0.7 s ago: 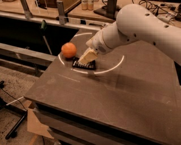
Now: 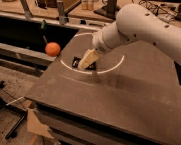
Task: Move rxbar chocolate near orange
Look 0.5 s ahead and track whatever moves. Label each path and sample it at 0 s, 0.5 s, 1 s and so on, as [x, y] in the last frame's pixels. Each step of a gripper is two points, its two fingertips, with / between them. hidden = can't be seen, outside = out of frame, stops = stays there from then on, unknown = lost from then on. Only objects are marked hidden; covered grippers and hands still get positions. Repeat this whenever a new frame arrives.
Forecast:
robot gripper: [81, 70]/[79, 67] [99, 60]/[96, 57]

